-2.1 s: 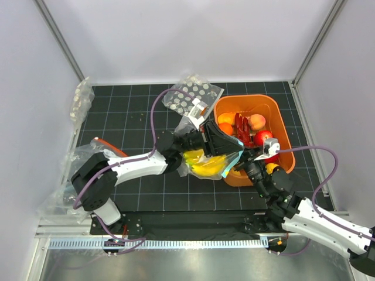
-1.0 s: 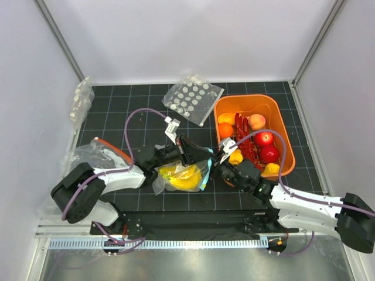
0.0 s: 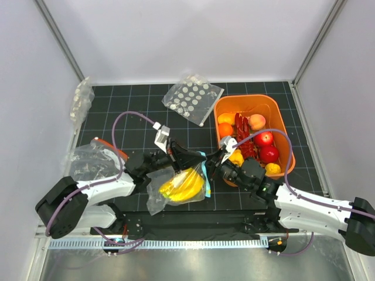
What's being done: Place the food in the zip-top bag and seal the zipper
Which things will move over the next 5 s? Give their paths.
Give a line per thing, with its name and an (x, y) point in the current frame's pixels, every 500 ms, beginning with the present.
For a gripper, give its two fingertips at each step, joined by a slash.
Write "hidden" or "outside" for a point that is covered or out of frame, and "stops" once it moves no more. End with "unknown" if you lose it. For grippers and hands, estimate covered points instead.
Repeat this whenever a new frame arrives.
clear bag with blue zipper: (178, 183) (180, 182) (189, 173) (168, 174) (165, 181) (162, 188) (162, 185) (178, 169) (192, 158) (198, 157) (200, 159)
yellow banana bunch: (182, 185) (184, 186) (193, 179) (173, 175) (172, 181) (169, 185) (166, 185) (176, 171) (193, 161) (198, 163) (198, 164)
robot's left gripper: (206, 157)/(206, 157) (200, 160)/(200, 160) (198, 159)/(198, 159) (181, 154)/(181, 154) (180, 156)/(180, 156) (179, 157)/(179, 157) (178, 154)/(178, 154) (182, 152)/(182, 152) (184, 140)/(184, 140) (190, 152)/(190, 152) (192, 153)/(192, 153)
robot's right gripper: (191, 164)/(196, 157) (189, 165)/(197, 155) (196, 162)/(207, 151) (198, 150)/(207, 146) (187, 158)/(194, 155) (181, 164)/(186, 162) (180, 168)/(181, 167) (191, 157)/(192, 157) (211, 149)/(211, 149) (217, 147)/(218, 147) (213, 147)/(222, 146)

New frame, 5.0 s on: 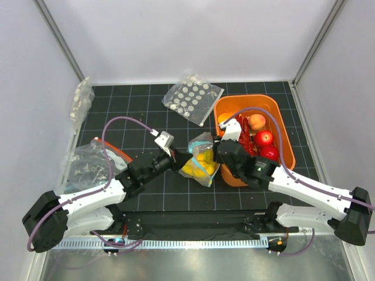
clear bag with blue zipper: (200, 159) (195, 157) (185, 160) (175, 168) (177, 156) (194, 125) (182, 137) (195, 137) (180, 144) (172, 149) (168, 156)
yellow banana bunch: (199, 164) (192, 161) (182, 168) (171, 177) (174, 164) (196, 131) (182, 145) (200, 143) (175, 156) (165, 161) (158, 166)
robot's left gripper: (192, 154)/(192, 154) (193, 152)/(193, 152) (184, 150)/(184, 150) (181, 149)/(181, 149) (178, 149)/(178, 149) (179, 128)/(179, 128) (166, 138)/(166, 138) (175, 144)/(175, 144) (165, 139)/(165, 139) (162, 138)/(162, 138) (165, 139)/(165, 139)
robot's right gripper: (214, 147)/(222, 146) (207, 150)/(216, 147) (200, 153)/(214, 148) (194, 157)/(207, 153) (197, 160)/(198, 160) (196, 119)/(196, 119) (206, 131)/(207, 130) (210, 129)/(211, 129) (201, 134)/(203, 133) (223, 119)/(240, 119) (229, 122)/(250, 127)

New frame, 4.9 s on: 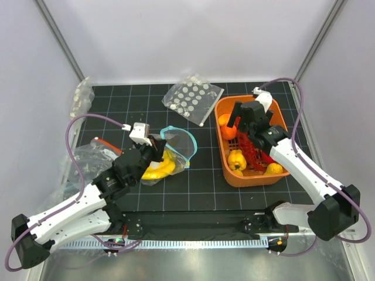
red toy lobster: (247, 143) (245, 142) (245, 141) (246, 137) (244, 141) (246, 145) (246, 148) (247, 150) (249, 151) stops
round orange fruit: (229, 132) hidden hidden hidden (224, 136) hidden hidden (228, 143) (230, 143) stops
yellow-orange mango: (228, 120) hidden (231, 115) (232, 113) (228, 116) (231, 124) (229, 127) (228, 130) (231, 130) stops
peach: hidden (254, 122) (257, 119) (263, 117) (260, 117) (262, 121) hidden hidden hidden hidden hidden
bright red apple: hidden (261, 138) (263, 139) (266, 137) (263, 136) (267, 139) hidden (264, 146) (268, 146) (271, 146) (268, 142)
dark red apple: (270, 155) hidden (272, 157) (271, 156) (269, 154) hidden hidden (271, 159) (273, 161) stops
yellow lemon: (274, 169) (271, 170) (267, 176) hidden hidden (267, 172) (269, 173) (270, 174) (270, 175) stops
robot's right gripper: (232, 120)/(253, 125) (214, 129)/(232, 129) (214, 136)/(216, 135) (224, 132)/(226, 131) (218, 132)/(220, 132) (220, 132)/(222, 132) (208, 133)/(227, 130) (243, 113)/(264, 119) (252, 122)/(270, 132) (258, 127)/(264, 131) (253, 111)/(270, 122)

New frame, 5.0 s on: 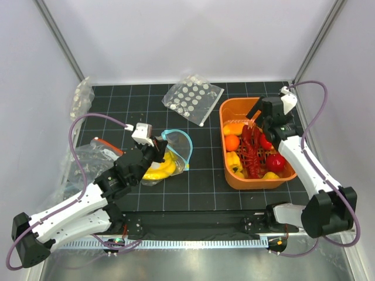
robot's right gripper: (254, 113)/(272, 125) (257, 132)/(274, 144) (264, 139)/(269, 142) (267, 121)/(280, 131) (265, 136)/(283, 148) (260, 140)/(277, 151) (259, 140)/(276, 151) (261, 134)/(278, 145) (258, 134)/(275, 145) stops

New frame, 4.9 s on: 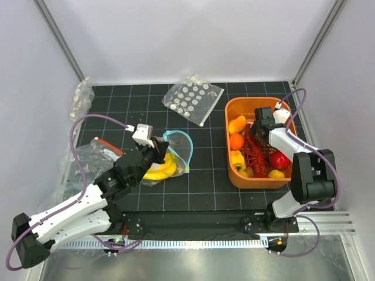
red toy lobster: (255, 151) (255, 151) (256, 150) (257, 148) (255, 145) (254, 144) (253, 145) (250, 146) (251, 143) (253, 141) (257, 142)
dark red apple: (279, 160) (280, 159) (280, 158) (282, 158) (279, 160) (267, 160) (267, 159) (267, 157) (264, 159) (260, 163) (258, 166)
yellow bell pepper: (237, 160) (237, 159) (238, 158) (238, 157) (239, 157) (239, 156) stops
small yellow potato: (243, 174) (243, 173) (243, 172) (243, 170) (242, 169) (241, 168) (242, 170) (242, 170) (242, 166) (242, 161) (242, 165)
robot's right gripper: (258, 134)/(275, 144) (258, 134)/(275, 144) (258, 133)/(274, 143) (262, 135)/(269, 140) (263, 131)/(271, 137) (266, 126)/(274, 132) (262, 125)/(270, 130) (256, 125)/(274, 136) (270, 125)/(285, 138) (275, 134)/(278, 137) (275, 114)/(277, 116)

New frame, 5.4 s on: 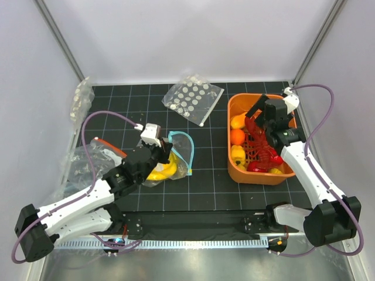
clear bag with blue zipper: (168, 159) (167, 159) (167, 159) (167, 159) (166, 159) (163, 159) (152, 154) (142, 148) (151, 150) (160, 152) (167, 152)
yellow banana bunch: (161, 167) (160, 167) (160, 167) (160, 167) (160, 167) (157, 167) (147, 164) (136, 159) (147, 160) (155, 160) (162, 160)
orange plastic basket: (264, 139) (264, 139) (265, 136) (266, 130) (268, 126) stops
red toy lobster: (261, 142) (262, 143) (263, 142) (264, 136) (265, 133) stops
round orange fruit: (237, 137) (237, 137) (238, 134) (241, 126) (246, 120) stops
yellow-orange mango: (240, 121) (238, 121) (239, 118) (244, 111) (250, 107) (250, 107) (250, 107) (250, 107) (250, 107) (250, 107) hidden
peach: hidden hidden (269, 119) (275, 115) (280, 112) (280, 112) (280, 112) (280, 112) hidden hidden hidden
bright red apple: (275, 157) hidden hidden (280, 148) (281, 146) stops
dark red apple: (257, 168) (257, 169) (256, 166) (257, 157) (259, 152) stops
yellow bell pepper: (238, 155) (238, 156) (238, 153) (239, 143) (241, 136) stops
yellow lemon: (275, 172) hidden hidden hidden hidden hidden hidden hidden hidden (276, 157) (276, 156)
small yellow potato: (241, 168) (241, 168) (241, 165) (241, 154) (242, 146) stops
robot's left gripper: (171, 143)/(171, 143) (170, 142)/(170, 142) (169, 142)/(169, 142) (169, 142)/(169, 142) (168, 141)/(168, 141) (162, 141)/(162, 141) (145, 140)/(145, 140) (132, 124)/(132, 124) (144, 132)/(144, 132) (161, 133)/(161, 133) (171, 134)/(171, 134)
robot's right gripper: (252, 110)/(269, 122) (247, 132)/(265, 141) (254, 128)/(275, 131) (257, 111)/(277, 116) (257, 112)/(277, 117) (256, 112)/(277, 117) (256, 112)/(277, 117) (256, 113)/(277, 118) (259, 99)/(280, 108) (251, 114)/(265, 122) (242, 119)/(255, 127)

